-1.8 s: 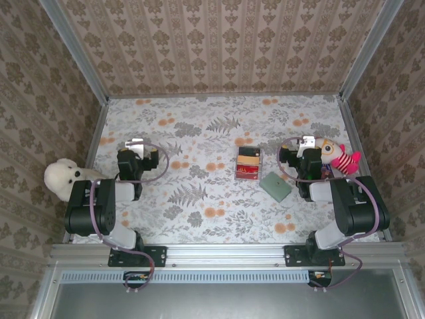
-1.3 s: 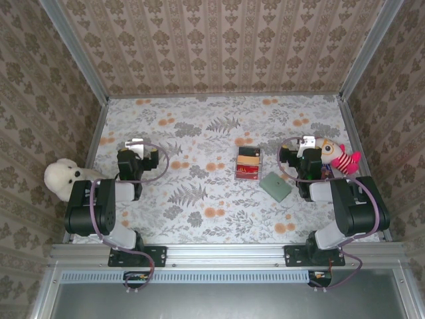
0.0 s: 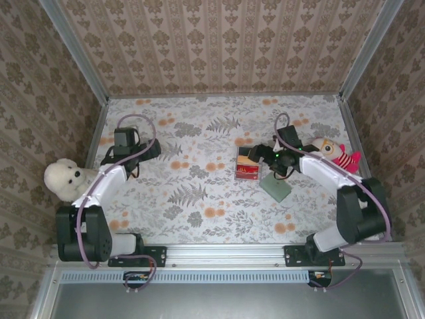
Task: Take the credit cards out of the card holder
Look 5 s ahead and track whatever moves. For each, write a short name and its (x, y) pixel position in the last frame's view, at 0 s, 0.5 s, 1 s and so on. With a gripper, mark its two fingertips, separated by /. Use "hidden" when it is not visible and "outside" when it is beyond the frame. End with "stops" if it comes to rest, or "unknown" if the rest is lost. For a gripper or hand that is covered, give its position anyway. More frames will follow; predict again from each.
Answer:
clear card stand with cards: (248, 163) (241, 160) (218, 151) (214, 150) stops
green card holder: (276, 187) (276, 187) (276, 187) (276, 187) (276, 187) (268, 186) (262, 186) (252, 186) (240, 188) (235, 189) (235, 189)
robot's left gripper: (132, 152)/(154, 146) (143, 156)/(164, 149) (162, 161)/(181, 155) (176, 165)/(196, 161) (183, 163)/(202, 159) (191, 162)/(209, 160) (203, 170)/(219, 167) (218, 176)/(231, 173) (215, 188)/(225, 185) (219, 189)/(226, 187) (221, 189)/(226, 186)
robot's right gripper: (252, 157)/(270, 167) (236, 156)/(253, 166) (211, 142)/(228, 150) (252, 153)/(273, 160) (269, 172)/(291, 179) (262, 185)/(282, 192) (258, 180)/(274, 186) (259, 180)/(267, 183) (236, 181)/(243, 182) (238, 181)/(247, 183) (238, 184)/(245, 186)

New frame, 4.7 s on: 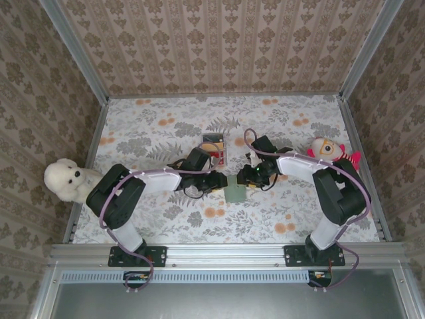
robot's right gripper: (239, 183)/(247, 185) (238, 185)/(245, 186) (236, 186)/(242, 187) (235, 186)/(241, 187) (233, 184)/(239, 186) (232, 183)/(239, 186) (233, 182)/(239, 184) (230, 181)/(238, 182) (230, 185)/(237, 185) (241, 181)/(246, 181) (232, 182)/(238, 183)

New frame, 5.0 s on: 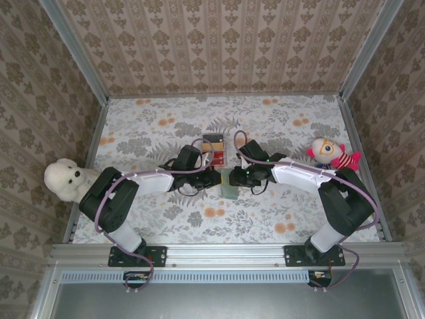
green card holder: (230, 184) (230, 184) (229, 183) (228, 184) (228, 185) (226, 186) (215, 188) (216, 189) (221, 189) stops
robot's left gripper: (222, 182)/(222, 182) (222, 182)/(222, 182) (223, 180)/(223, 180) (221, 182)/(221, 182) (218, 185)/(222, 183) (200, 178)/(218, 173) (178, 169)/(195, 160) (185, 175)/(202, 167) (211, 182)/(219, 179) (232, 174)/(234, 173) (232, 182)/(232, 182)
robot's right gripper: (231, 183)/(237, 183) (233, 182)/(233, 182) (236, 180)/(236, 180) (247, 182)/(250, 183) (241, 184)/(244, 184) (240, 177)/(241, 177) (225, 178)/(226, 178) (237, 181)/(238, 181) (245, 183)/(247, 183) (245, 179)/(253, 181) (241, 172)/(248, 174)

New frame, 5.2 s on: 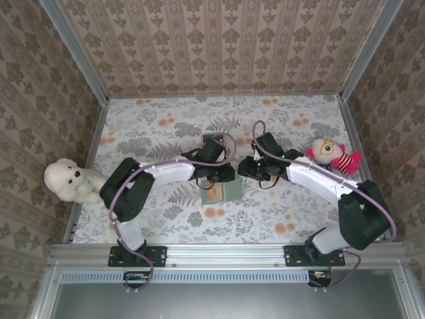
robot's left gripper: (231, 178)/(233, 177) (199, 179)/(205, 177) (204, 184)/(207, 183) (207, 186)/(208, 185) (208, 186)/(208, 185) (208, 186)/(208, 185) (209, 185)/(209, 185) (205, 187)/(208, 186) (209, 187)/(209, 187) stops
robot's right gripper: (240, 172)/(246, 174) (221, 174)/(227, 175) (219, 183)/(223, 184) (221, 186)/(224, 186) (220, 187)/(224, 188) (220, 187)/(222, 187) (220, 187)/(222, 187) (223, 187)/(223, 188) (224, 187)/(225, 188) (227, 187)/(228, 187) (224, 187)/(228, 188)

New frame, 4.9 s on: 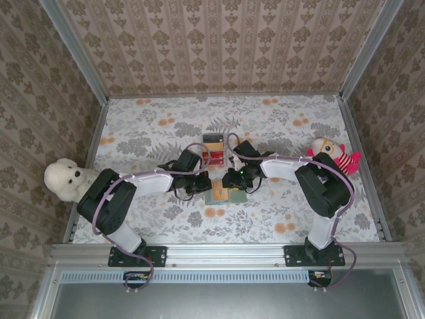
orange credit card: (220, 190) (220, 190) (224, 189) (231, 180) (231, 165) (225, 151) (221, 140) (216, 141) (212, 136) (212, 137) (212, 140)
robot's left gripper: (210, 188)/(210, 188) (210, 188)/(210, 188) (210, 188)/(210, 188) (206, 178)/(211, 176) (202, 163)/(214, 157) (215, 149)/(220, 144) (217, 146)/(218, 144) (214, 149)/(214, 149) (204, 136)/(205, 136) (209, 140)/(209, 140) (207, 141)/(207, 141)
robot's right gripper: (224, 187)/(229, 188) (224, 187)/(227, 188) (230, 185)/(230, 186) (236, 177)/(236, 177) (234, 155)/(234, 155) (229, 141)/(229, 141) (229, 138)/(229, 138) (230, 139)/(237, 147) (237, 144)/(255, 149) (243, 149)/(262, 152) (243, 149)/(262, 153)

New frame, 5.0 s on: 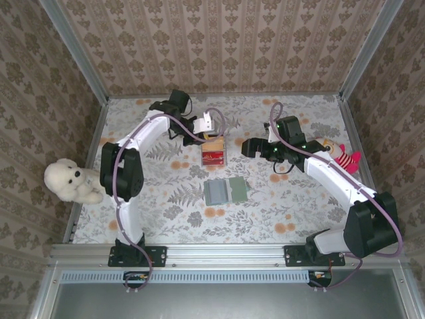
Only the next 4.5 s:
robot's left gripper: (207, 141)/(207, 141) (207, 145)/(207, 145) (207, 146)/(207, 146) (207, 142)/(207, 147) (202, 124)/(205, 132) (178, 126)/(197, 139) (154, 152)/(176, 150) (148, 166)/(169, 158) (172, 173)/(188, 167) (201, 180)/(209, 177)
robot's right gripper: (243, 149)/(262, 153) (243, 149)/(262, 154) (243, 149)/(261, 154) (242, 150)/(260, 155) (238, 156)/(257, 159) (217, 182)/(235, 178) (214, 197)/(232, 191) (216, 196)/(231, 191) (219, 193)/(231, 191) (222, 192)/(230, 191)

